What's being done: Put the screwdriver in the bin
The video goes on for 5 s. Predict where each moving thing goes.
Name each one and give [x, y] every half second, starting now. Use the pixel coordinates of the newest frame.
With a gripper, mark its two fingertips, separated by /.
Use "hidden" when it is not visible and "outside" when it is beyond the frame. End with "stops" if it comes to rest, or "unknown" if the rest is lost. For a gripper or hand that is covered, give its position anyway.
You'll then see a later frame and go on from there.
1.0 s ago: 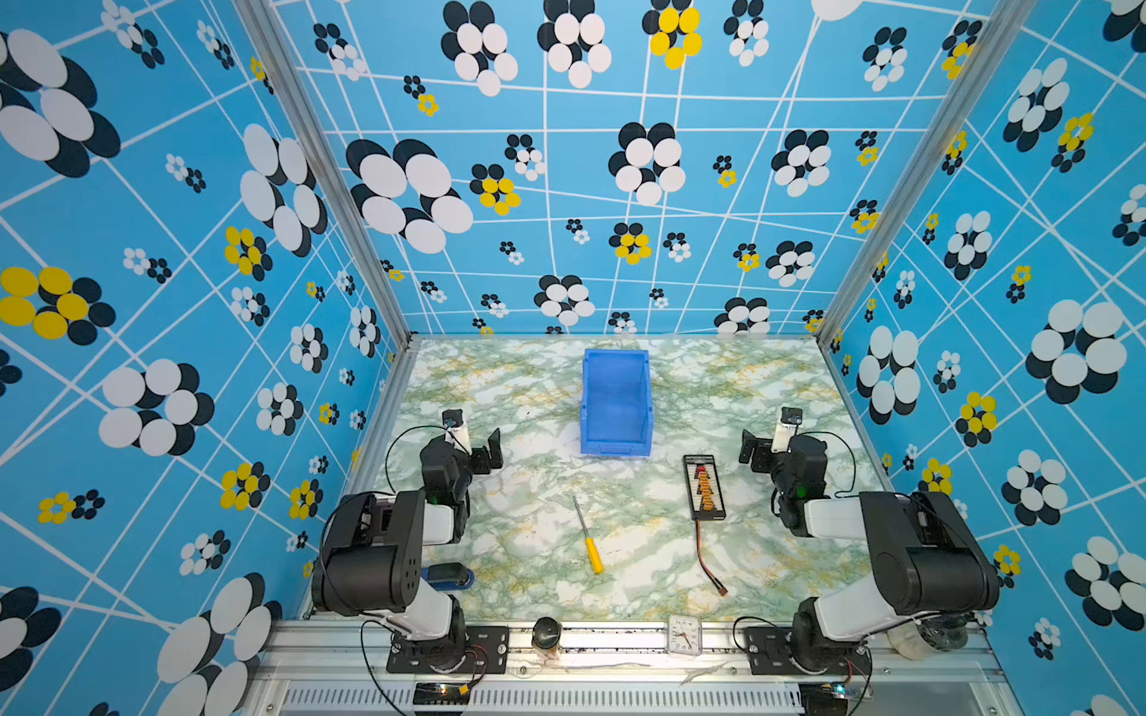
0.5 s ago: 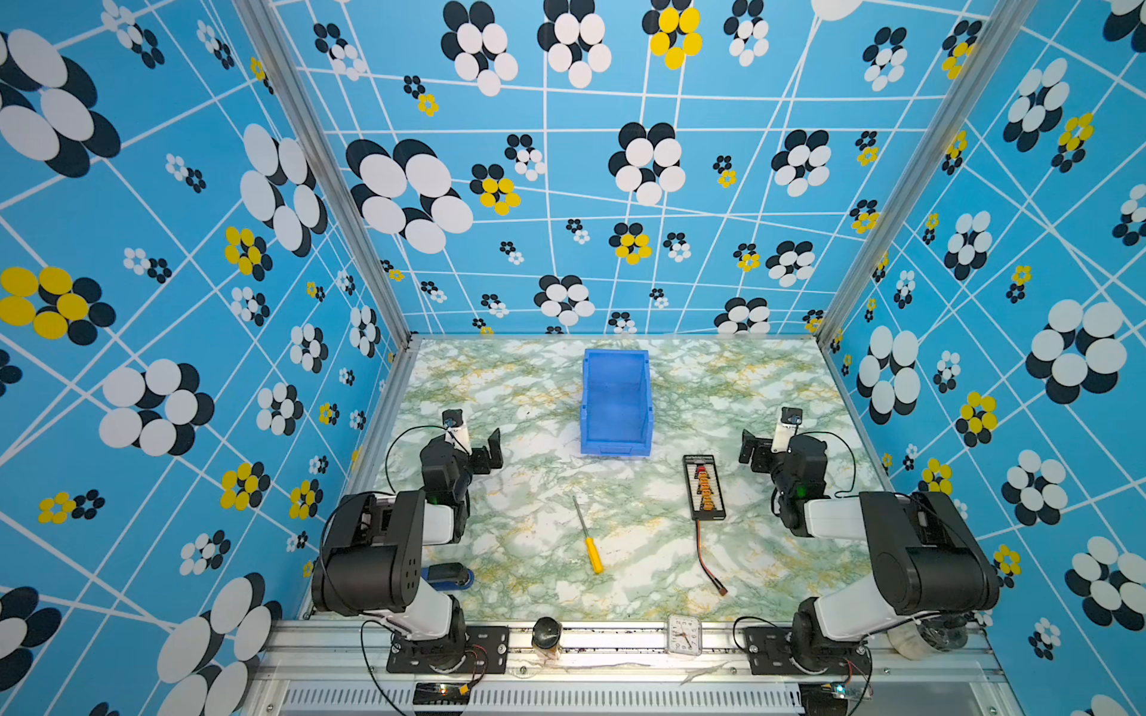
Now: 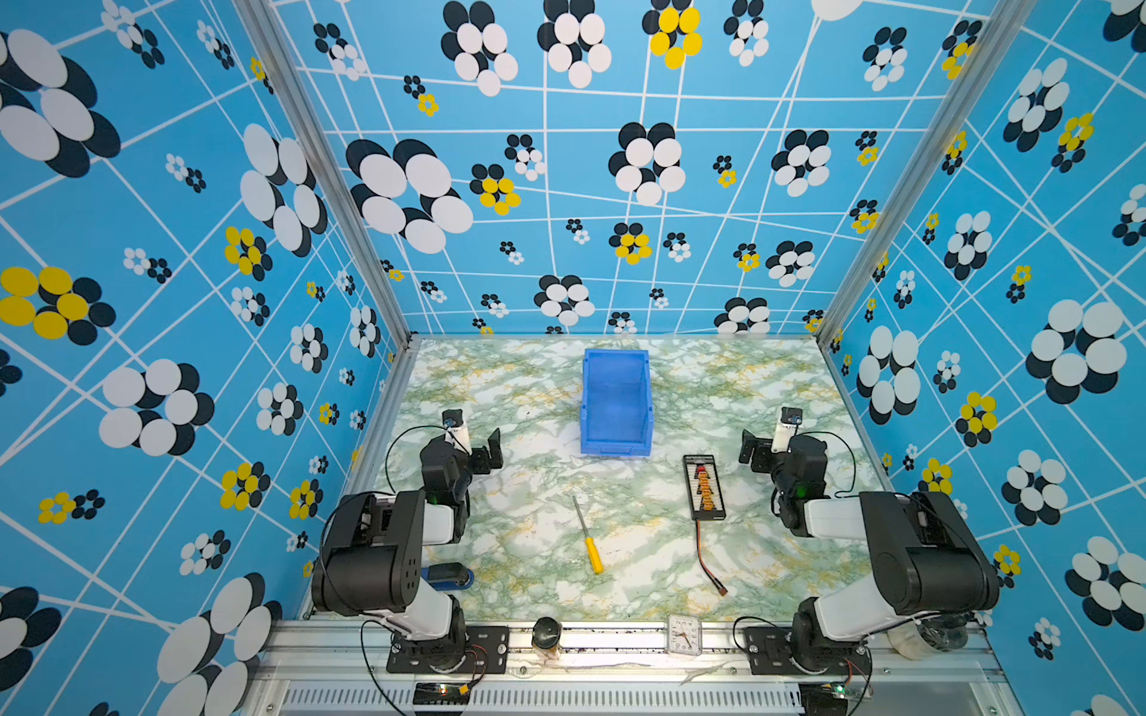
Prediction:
left gripper: [498, 430]/[469, 433] [500, 430]/[472, 433] [511, 430]/[482, 430] [515, 408]/[489, 409] [516, 401]/[498, 394] [515, 408]/[500, 396] [514, 412]/[498, 399] [514, 412]/[498, 399] [514, 412]/[498, 399] [510, 410]/[492, 399] [508, 412]/[489, 403]
right gripper: [745, 430]/[772, 437] [748, 424]/[775, 431] [759, 404]/[786, 411] [756, 412]/[774, 407] [682, 474]/[688, 456] [615, 530]/[610, 508] [591, 554]/[592, 536] [584, 560]/[603, 551] [589, 557]/[598, 553] [589, 553]/[598, 550] [611, 451]/[620, 449]

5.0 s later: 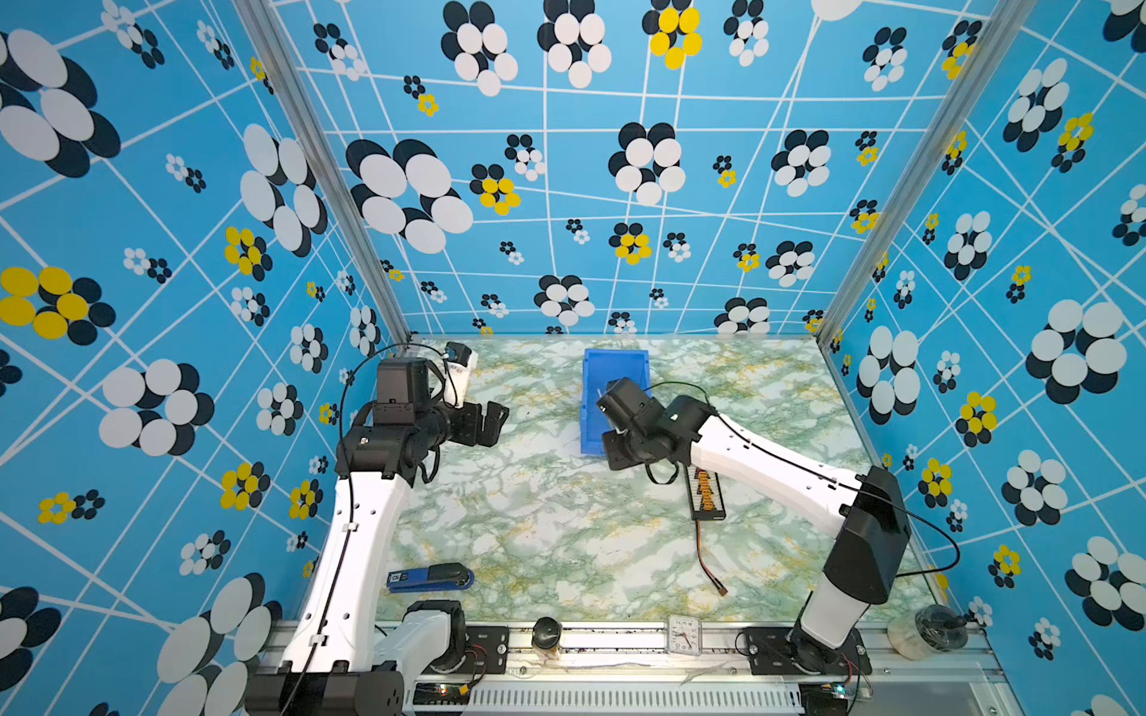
left gripper: [508, 412]/[489, 403] [514, 421]/[492, 413] [514, 422]/[492, 415] [514, 422]/[492, 415] [514, 422]/[493, 415] [514, 422]/[494, 414] [502, 417]/[484, 409] [478, 408]/[464, 397] [482, 426]/[457, 431] [489, 424]/[460, 430] [496, 429]/[468, 433]
right gripper: [611, 451]/[620, 449] [605, 410]/[614, 408] [603, 417]/[612, 415] [604, 424]/[615, 421] [601, 420]/[620, 415] [604, 383]/[624, 378] [644, 357]/[664, 354] [702, 381]/[720, 376] [729, 403]/[752, 403] [748, 412]/[774, 417] [750, 430]/[776, 435]

